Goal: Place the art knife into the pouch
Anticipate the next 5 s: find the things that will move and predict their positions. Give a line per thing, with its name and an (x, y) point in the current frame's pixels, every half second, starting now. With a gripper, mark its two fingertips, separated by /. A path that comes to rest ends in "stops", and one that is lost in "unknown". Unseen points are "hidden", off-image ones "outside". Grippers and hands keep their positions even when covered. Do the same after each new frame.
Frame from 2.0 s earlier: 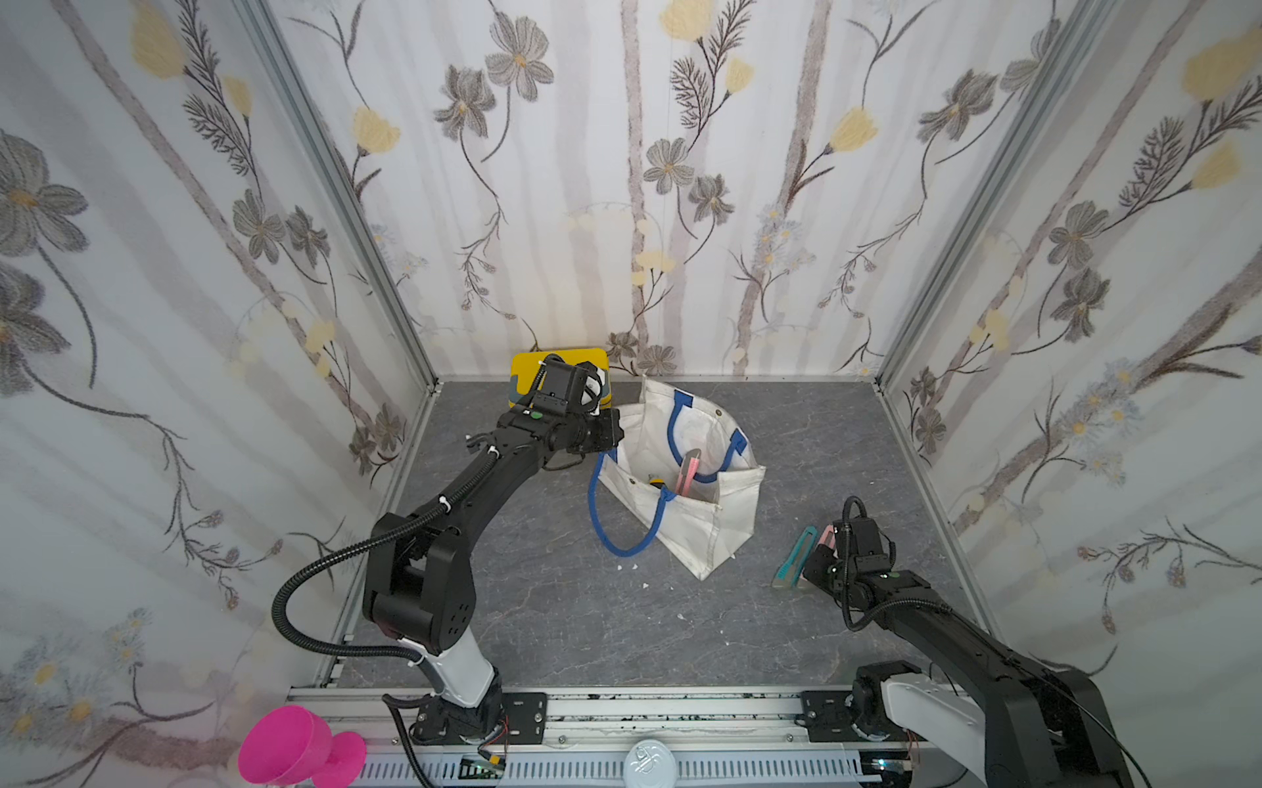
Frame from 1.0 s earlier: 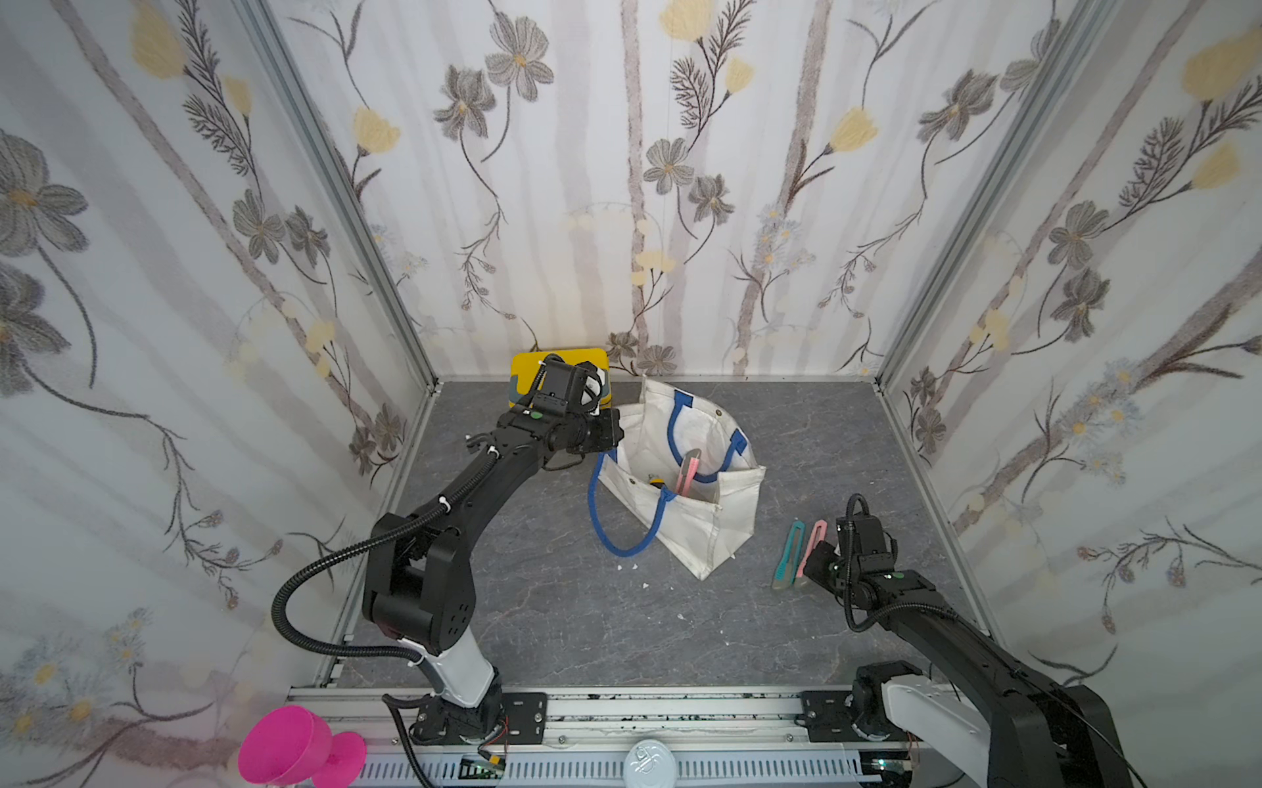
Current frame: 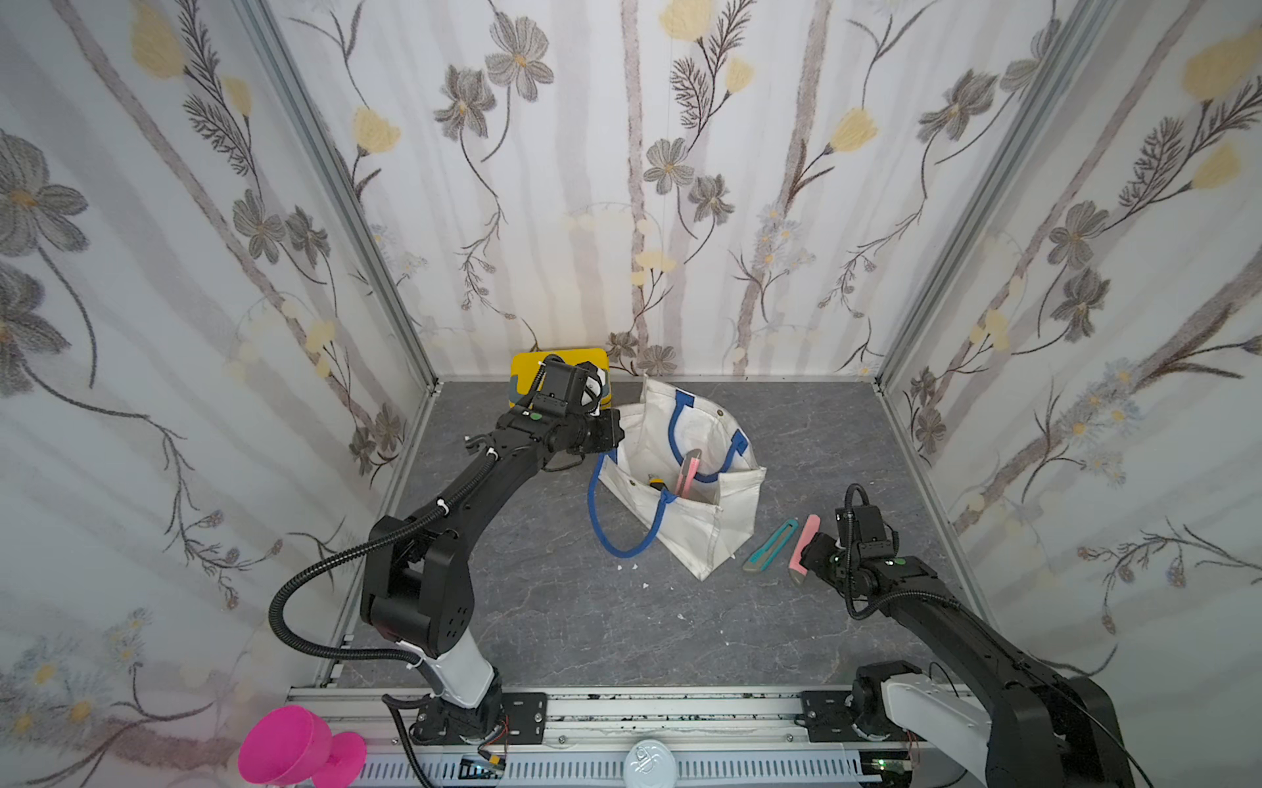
pink art knife: (805, 548) (805, 548) (805, 548) (804, 548) (804, 548) (803, 548) (802, 547) (798, 545) (795, 543) (795, 541) (795, 519)
robot's right gripper: (803, 551)/(827, 568) (797, 554)/(821, 570) (786, 563)/(810, 576) (792, 559)/(805, 567) (792, 562)/(805, 569) (795, 555)/(807, 562) (786, 561)/(806, 573) (780, 561)/(799, 573) (781, 556)/(792, 563) (784, 562)/(792, 566) (791, 549)/(795, 551)

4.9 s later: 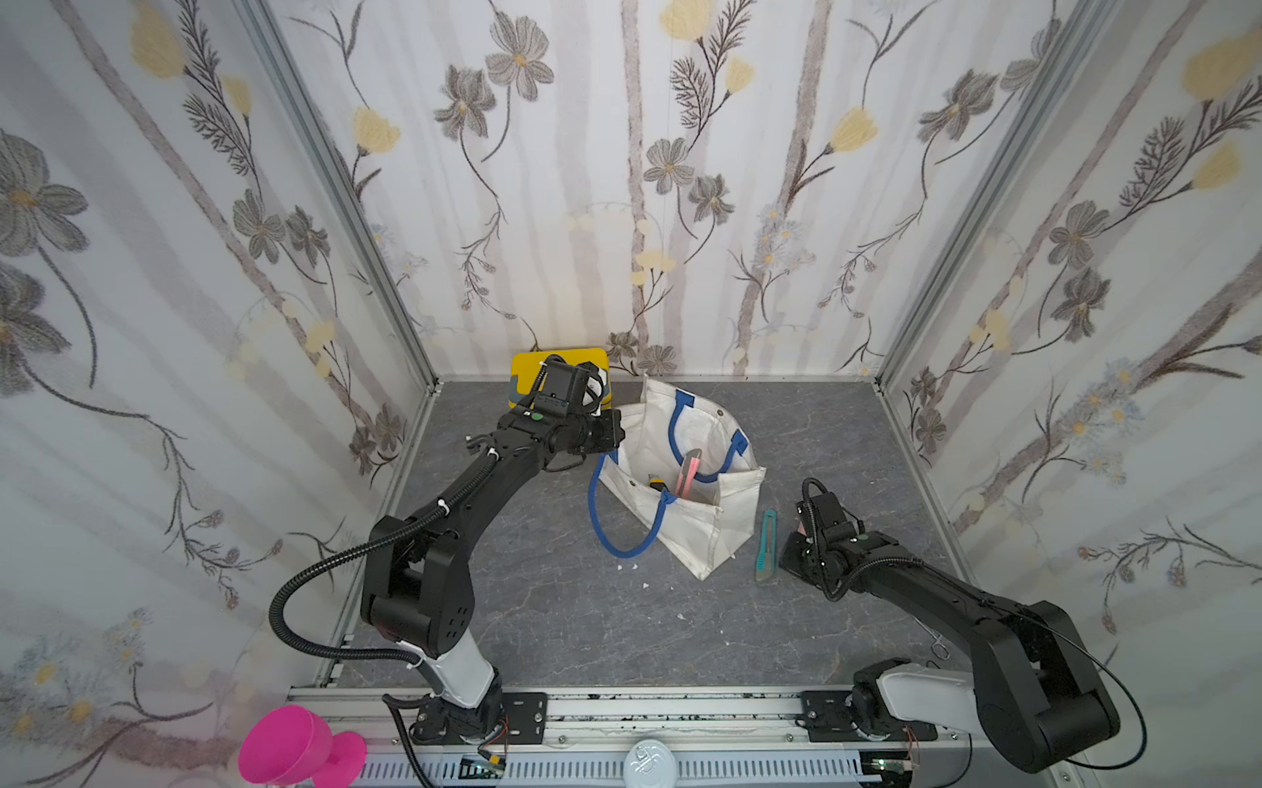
pink art knife: (797, 540) (790, 434) (744, 408) (683, 436) (671, 466) (666, 485) stops
robot's right gripper: (790, 561)/(793, 563) (797, 462)/(801, 464) (708, 418)/(712, 419) (684, 465)/(688, 465) (672, 476)/(687, 475) (681, 441)/(728, 443) (749, 453)/(797, 465) (771, 518)/(812, 539) (763, 508)/(800, 526) (780, 485)/(813, 505) (800, 478)/(831, 500)

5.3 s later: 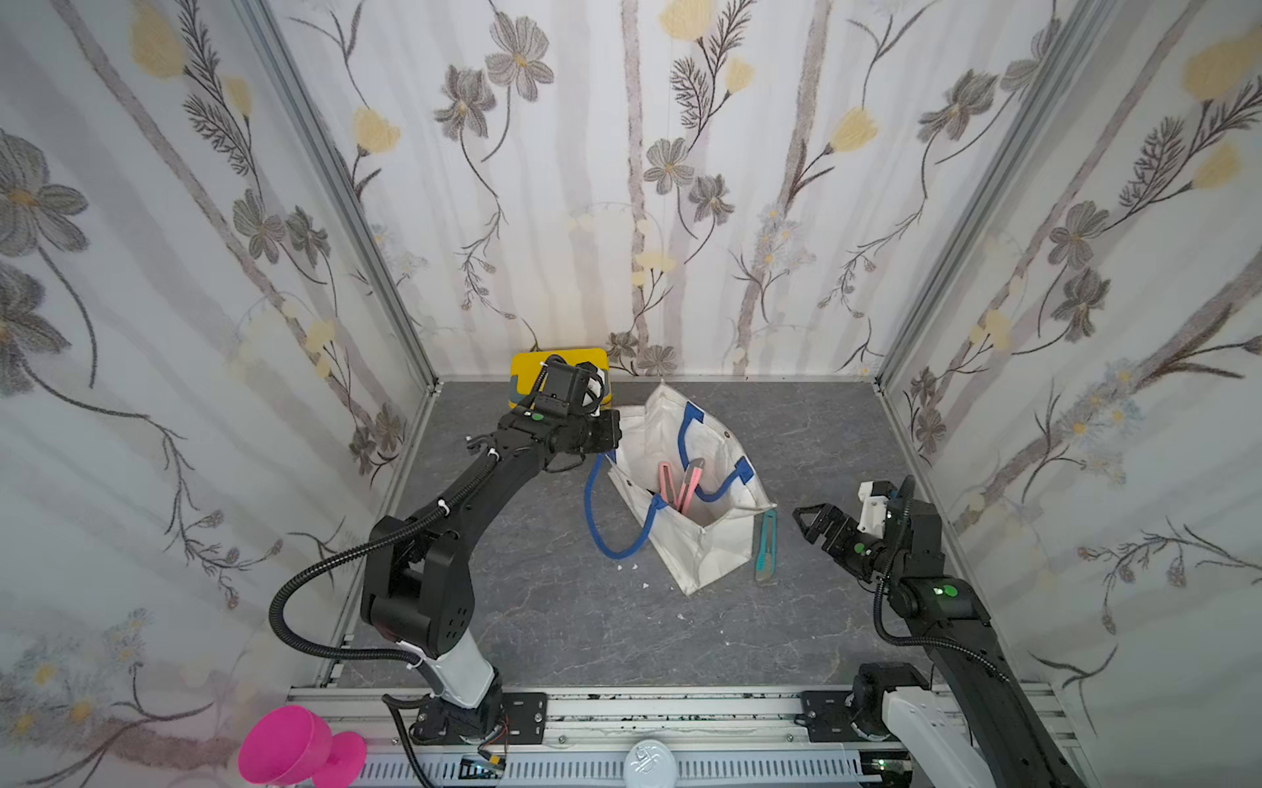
teal art knife: (767, 546) (767, 546) (767, 546) (767, 546) (766, 545) (765, 542) (764, 542) (781, 503) (763, 444) (698, 440) (684, 483)
robot's right gripper: (795, 513)/(826, 537) (774, 565)/(794, 586) (763, 562)/(782, 578) (763, 558)/(780, 569) (762, 559)/(774, 564) (756, 555)/(770, 560) (753, 555)/(765, 558) (767, 552)/(770, 553) (781, 444)/(785, 446) (695, 470)/(699, 470) (676, 487)/(704, 483)

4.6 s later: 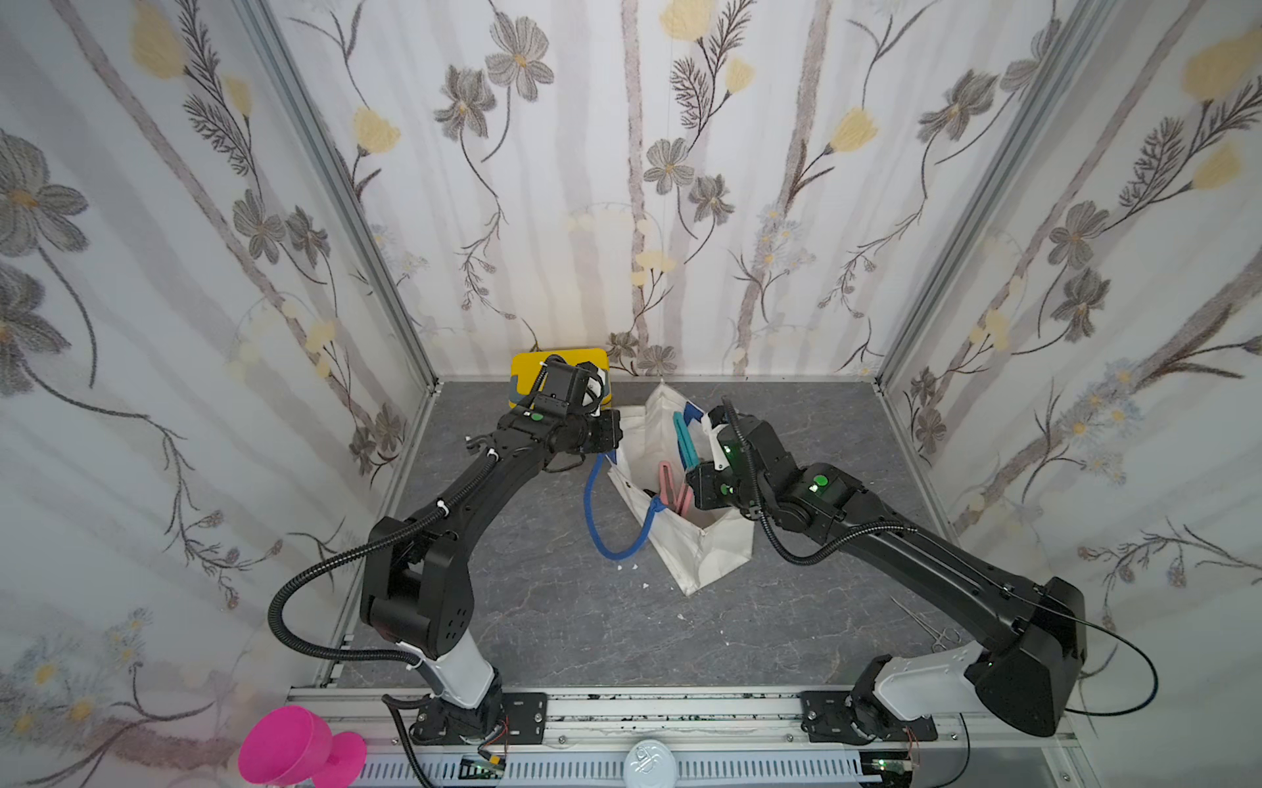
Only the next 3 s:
teal art knife: (688, 447) (684, 488) (680, 506) stops
robot's left gripper: (620, 435)/(622, 434) (619, 435)/(622, 434) (599, 415)/(626, 411) (513, 444)/(567, 437) (462, 489)/(515, 476) (469, 495)/(522, 485) (464, 481)/(514, 470)
robot's right gripper: (690, 476)/(695, 476) (673, 486)/(710, 480) (715, 437)/(763, 440) (790, 432)/(840, 440) (827, 471)/(879, 484) (837, 483)/(887, 498) (823, 476)/(872, 486)

